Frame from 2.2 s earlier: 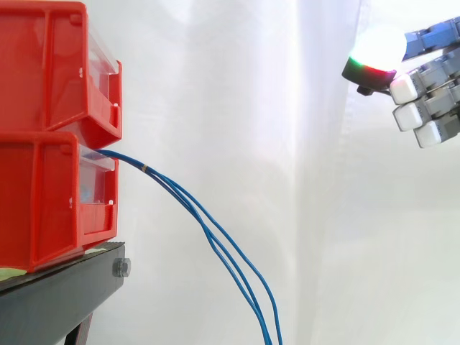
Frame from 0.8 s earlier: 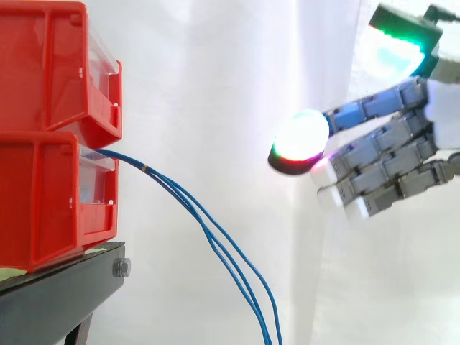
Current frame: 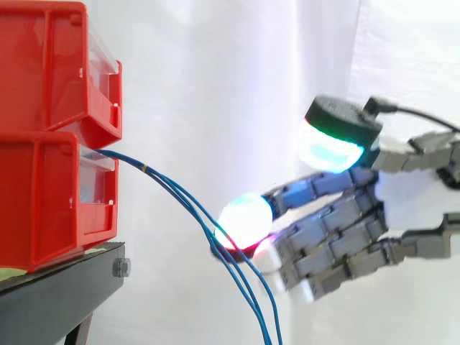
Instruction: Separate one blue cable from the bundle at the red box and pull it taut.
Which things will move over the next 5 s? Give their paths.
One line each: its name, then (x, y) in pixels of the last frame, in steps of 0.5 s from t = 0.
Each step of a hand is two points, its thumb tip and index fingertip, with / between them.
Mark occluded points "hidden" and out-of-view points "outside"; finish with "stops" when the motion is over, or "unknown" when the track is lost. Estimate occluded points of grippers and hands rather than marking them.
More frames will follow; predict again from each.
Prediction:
blue cable: (214, 222) (214, 222) (214, 222) (216, 222) (218, 221) (218, 221) (220, 221) (227, 215) (238, 208) (227, 214) (225, 218)
blue cable with tape marker: (203, 226) (203, 226) (203, 226) (206, 226) (207, 226) (208, 226) (210, 226) (216, 223) (225, 219) (217, 223) (215, 225)
blue cable: (206, 228) (206, 228) (206, 228) (209, 227) (213, 225) (214, 225) (217, 224) (224, 218) (234, 211) (225, 217) (223, 219)
five-fingered robot hand: (316, 154)/(240, 218) (261, 181)/(183, 252) (252, 197)/(172, 267) (247, 178)/(169, 243) (242, 170)/(169, 227) (243, 178)/(177, 225) (244, 178)/(183, 223) (242, 169)/(183, 214) (237, 156)/(181, 201) (232, 166)/(180, 210) (228, 173)/(178, 213)

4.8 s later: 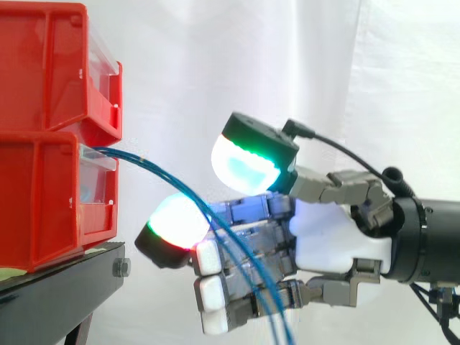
blue cable: (221, 218) (230, 215) (239, 207) (244, 204) (250, 200) (239, 201) (249, 194) (239, 195) stops
blue cable with tape marker: (212, 225) (218, 224) (223, 219) (230, 215) (239, 212) (239, 205) (244, 205) (242, 201) stops
blue cable: (219, 220) (228, 217) (236, 211) (242, 206) (248, 202) (238, 201) (247, 194) (239, 197) stops
five-fingered robot hand: (229, 172)/(180, 216) (226, 168)/(177, 207) (223, 156)/(174, 193) (223, 160)/(178, 189) (228, 157)/(187, 186) (224, 167)/(190, 182) (225, 155)/(192, 181) (227, 164)/(195, 180) (224, 163)/(194, 180) (225, 164)/(194, 180) (229, 168)/(194, 179)

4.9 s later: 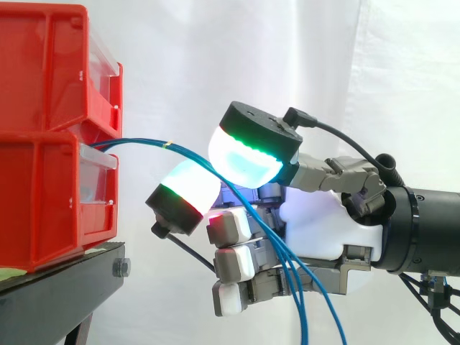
blue cable: (238, 196) (241, 196) (244, 195) (250, 192) (253, 190) (249, 190) (247, 190) (251, 188) (245, 188) (236, 188) (243, 181)
blue cable with tape marker: (243, 201) (244, 202) (242, 204) (239, 206) (237, 206) (227, 208) (220, 210) (219, 211) (216, 212) (213, 213) (212, 216)
blue cable: (237, 198) (241, 197) (247, 194) (253, 192) (254, 190) (245, 192) (244, 192) (249, 189) (243, 189) (234, 190) (224, 205)
five-fingered robot hand: (226, 165)/(194, 180) (235, 172)/(195, 179) (224, 159)/(193, 179) (239, 164)/(194, 176) (229, 156)/(194, 175) (223, 155)/(194, 175) (224, 154)/(194, 174) (222, 148)/(195, 172) (233, 161)/(196, 171) (246, 179)/(198, 171) (232, 151)/(197, 163)

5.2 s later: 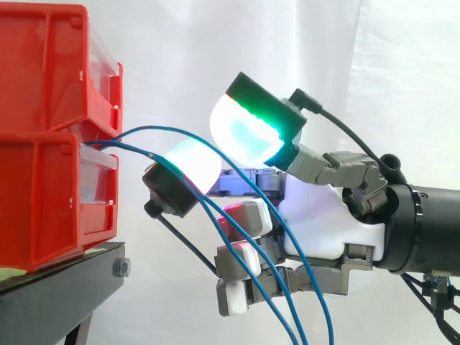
blue cable: (246, 179) (250, 192) (221, 189) (232, 191) (233, 187) (229, 177) (239, 180) (252, 182) (230, 195) (230, 196) (237, 193)
blue cable with tape marker: (212, 217) (204, 217) (193, 220) (197, 220) (196, 219) (196, 216) (201, 214) (203, 214) (194, 215) (195, 215) (200, 213)
blue cable: (220, 211) (215, 214) (206, 220) (209, 219) (200, 224) (188, 231) (182, 234) (181, 235) stops
five-fingered robot hand: (226, 139)/(197, 160) (251, 133)/(188, 172) (220, 165)/(186, 172) (228, 132)/(187, 173) (235, 132)/(193, 169) (234, 163)/(203, 160) (229, 149)/(202, 160) (220, 121)/(201, 160) (241, 119)/(187, 172) (246, 110)/(184, 173) (245, 97)/(184, 170)

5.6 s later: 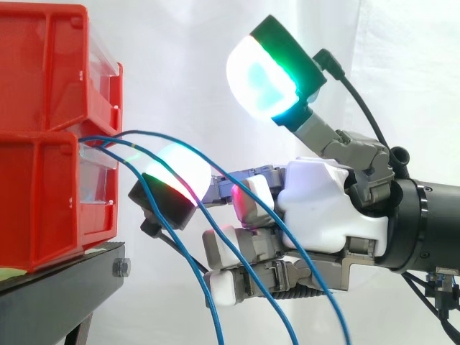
blue cable: (247, 190) (258, 176) (276, 157) (281, 161) (284, 172) (294, 167) (305, 159) (316, 150) (309, 157) (297, 166) (285, 176)
blue cable with tape marker: (205, 212) (197, 216) (189, 216) (191, 216) (196, 216) stops
five-fingered robot hand: (243, 81)/(184, 166) (240, 77)/(185, 147) (238, 66)/(186, 132) (245, 70)/(194, 137) (255, 79)/(204, 146) (258, 80)/(208, 146) (260, 79)/(211, 144) (261, 78)/(213, 143) (262, 83)/(215, 148) (262, 90)/(216, 155) (263, 96)/(217, 162)

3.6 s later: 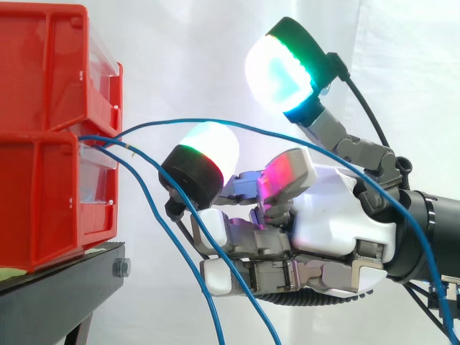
blue cable: (318, 149) (306, 159) (294, 168) (282, 178) (290, 175) (295, 178) (293, 185) (290, 187) (290, 179) (286, 169) (272, 172)
five-fingered robot hand: (262, 78)/(213, 142) (262, 84)/(215, 149) (263, 91)/(216, 156) (263, 98)/(218, 163) (262, 101)/(218, 165) (260, 109)/(220, 170) (253, 134)/(221, 179) (255, 142)/(220, 183) (252, 129)/(214, 171) (243, 120)/(206, 154) (236, 134)/(203, 153)

